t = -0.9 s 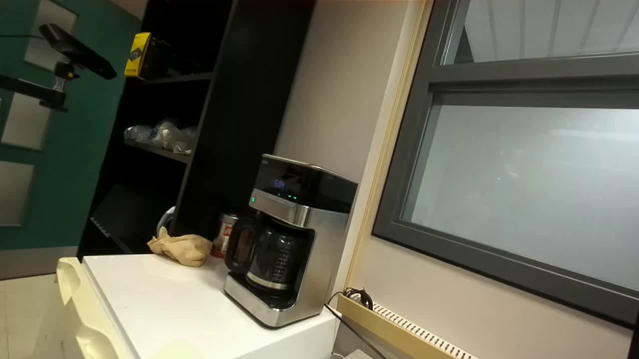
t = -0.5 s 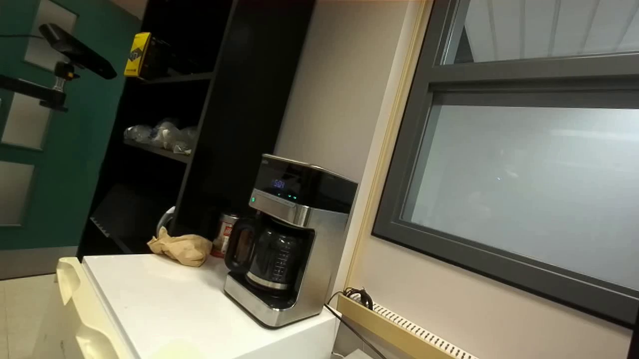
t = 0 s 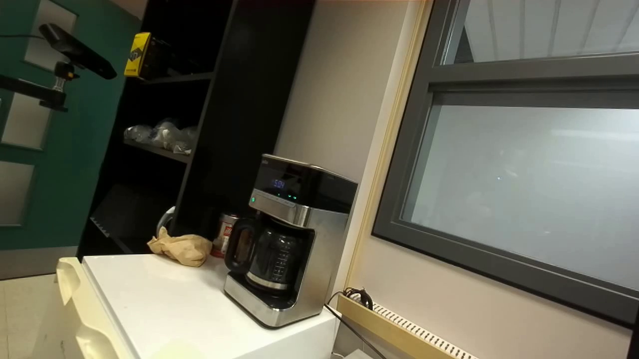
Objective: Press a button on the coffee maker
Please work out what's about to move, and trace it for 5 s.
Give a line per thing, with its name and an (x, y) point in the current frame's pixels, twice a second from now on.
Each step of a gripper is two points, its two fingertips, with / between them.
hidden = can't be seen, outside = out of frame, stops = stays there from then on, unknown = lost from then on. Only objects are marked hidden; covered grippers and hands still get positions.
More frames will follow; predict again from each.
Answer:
gripper: outside outside outside (299, 30)/(183, 25) (343, 124)/(327, 127) (331, 165)/(330, 165) (303, 183)/(302, 183) (281, 191)/(281, 191) (274, 195)/(273, 196) (275, 196)/(274, 196) (279, 196)/(279, 196)

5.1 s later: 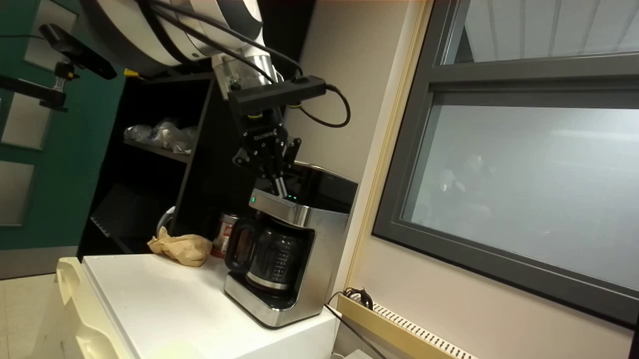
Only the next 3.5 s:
gripper: (282, 196)/(282, 196) (284, 199)/(284, 199) (289, 203)/(289, 203) (293, 207)/(293, 207) (293, 208)/(292, 208) (289, 210)/(288, 210) (240, 228)/(239, 228) (206, 242)/(205, 242)

